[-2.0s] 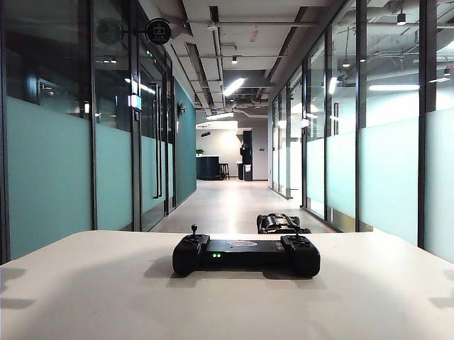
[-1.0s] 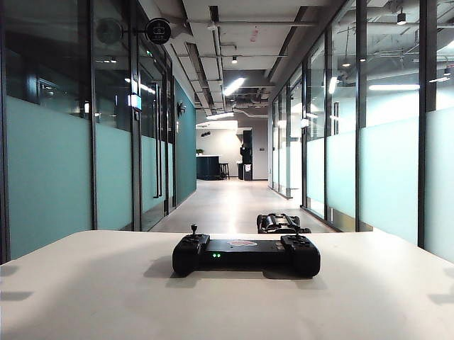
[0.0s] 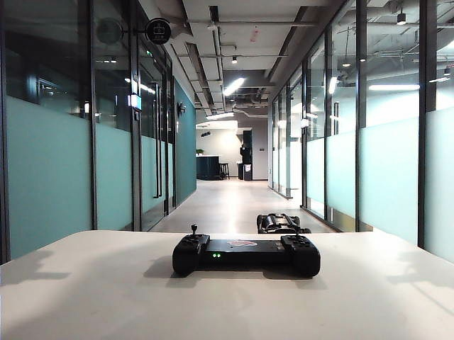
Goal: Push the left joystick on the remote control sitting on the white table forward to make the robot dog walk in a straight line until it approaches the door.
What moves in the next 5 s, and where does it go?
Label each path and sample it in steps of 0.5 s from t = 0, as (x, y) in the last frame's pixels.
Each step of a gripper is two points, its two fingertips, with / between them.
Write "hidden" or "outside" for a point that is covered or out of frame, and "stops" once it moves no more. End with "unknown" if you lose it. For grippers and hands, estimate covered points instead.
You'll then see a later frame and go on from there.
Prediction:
robot's left gripper: outside (20, 107)/(20, 107) (79, 128)/(79, 128) (112, 144)/(112, 144) (138, 166)/(138, 166) (145, 161)/(145, 161) stops
robot's right gripper: outside (429, 97)/(429, 97) (394, 152)/(395, 152) (367, 180)/(367, 180) (334, 204)/(335, 204) (291, 232)/(344, 235) (282, 242)/(328, 245) (274, 255)/(319, 258) (279, 258)/(323, 261) (280, 261)/(311, 263) (279, 260)/(312, 263)

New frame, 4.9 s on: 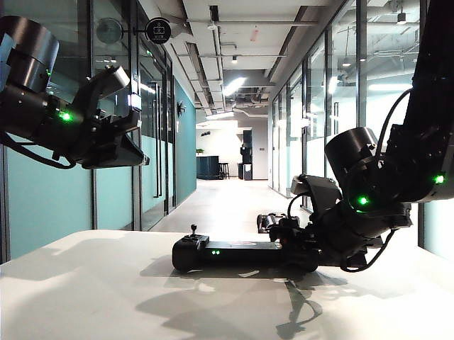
black remote control: (245, 254) (245, 254) (245, 254) (246, 254) (253, 254) (260, 252) stops
robot's left gripper: (147, 161)/(147, 161) (149, 161)/(149, 161) (149, 161)/(149, 161) (149, 161)/(149, 161) (149, 161)/(149, 161) (174, 182)/(174, 182) (201, 208)/(201, 208) (212, 220)/(212, 220) (217, 222)/(217, 222) (220, 229)/(220, 229) (220, 230)/(220, 230)
robot's right gripper: (280, 261)/(311, 263) (278, 251)/(312, 253) (280, 254)/(314, 256) (287, 253)/(310, 254) (294, 250)/(318, 252) (299, 249)/(323, 251) (302, 247)/(326, 249) stops

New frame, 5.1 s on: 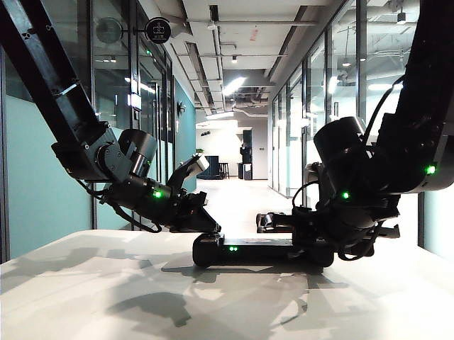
black robot dog: (279, 224) (274, 218) (272, 211) (270, 206) (267, 198) (265, 194) stops
robot's left gripper: (220, 230)/(220, 230) (220, 230)/(220, 230) (220, 230)/(220, 230) (220, 230)/(220, 230) (220, 229)/(220, 229) (220, 229)/(220, 229) (219, 223)/(219, 223) (212, 194)/(212, 194) (181, 131)/(181, 131) (154, 67)/(154, 67) (132, 98)/(132, 98)
robot's right gripper: (304, 246)/(328, 248) (304, 246)/(328, 248) (304, 246)/(328, 248) (304, 246)/(328, 248) (304, 246)/(328, 248) (304, 246)/(328, 248) (304, 246)/(328, 249) (304, 246)/(328, 248) (304, 246)/(328, 248) (297, 246)/(327, 247) (302, 225)/(333, 225)

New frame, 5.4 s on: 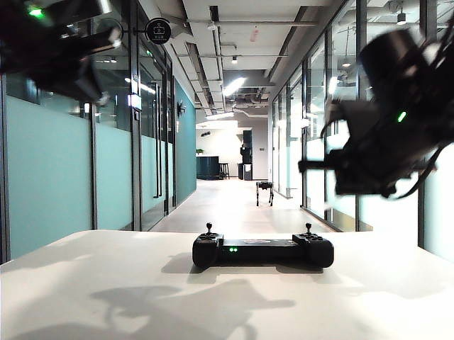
robot's left gripper: (103, 102)/(103, 102) (48, 107)/(48, 107) (6, 129)/(6, 129) (2, 139)/(2, 139) (2, 140)/(2, 140) (2, 140)/(2, 140) (2, 139)/(2, 139) (2, 140)/(2, 140) (2, 140)/(2, 140) (0, 138)/(0, 138) outside
robot's right gripper: (336, 193)/(338, 193) (356, 139)/(357, 139) (381, 120)/(382, 120) (405, 101)/(405, 101) (432, 109)/(433, 109) outside outside outside stops

